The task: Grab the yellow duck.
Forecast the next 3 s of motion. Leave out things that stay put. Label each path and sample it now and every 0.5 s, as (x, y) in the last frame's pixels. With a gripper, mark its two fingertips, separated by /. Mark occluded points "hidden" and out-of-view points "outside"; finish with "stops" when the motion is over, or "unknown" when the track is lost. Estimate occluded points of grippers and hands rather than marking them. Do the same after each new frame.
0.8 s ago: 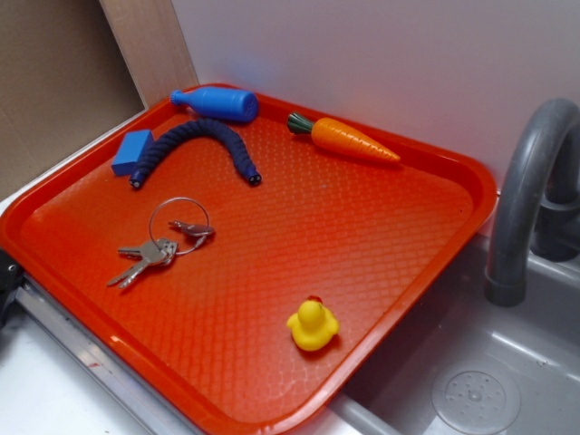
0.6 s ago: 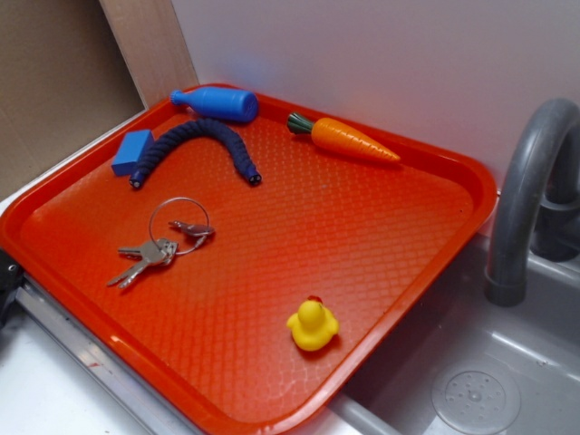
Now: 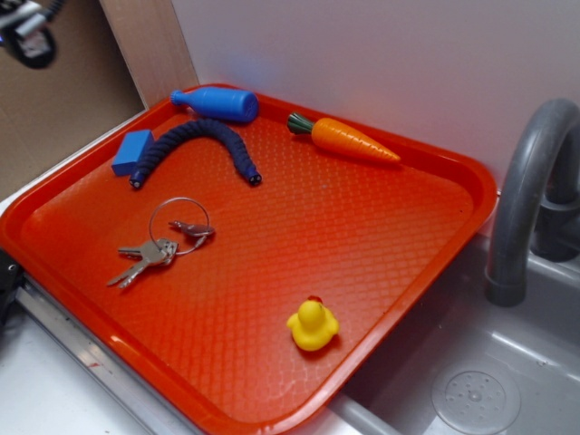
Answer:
yellow rubber duck: (313, 325) (313, 325) (313, 325) (300, 310) (240, 235) (179, 160) (118, 85)
robot's right gripper: outside/(8, 40) (150, 100)/(140, 145) (236, 191)/(185, 257) (272, 274)/(218, 338) (303, 304)/(259, 360) (273, 276)/(243, 322) (90, 57)/(86, 93)

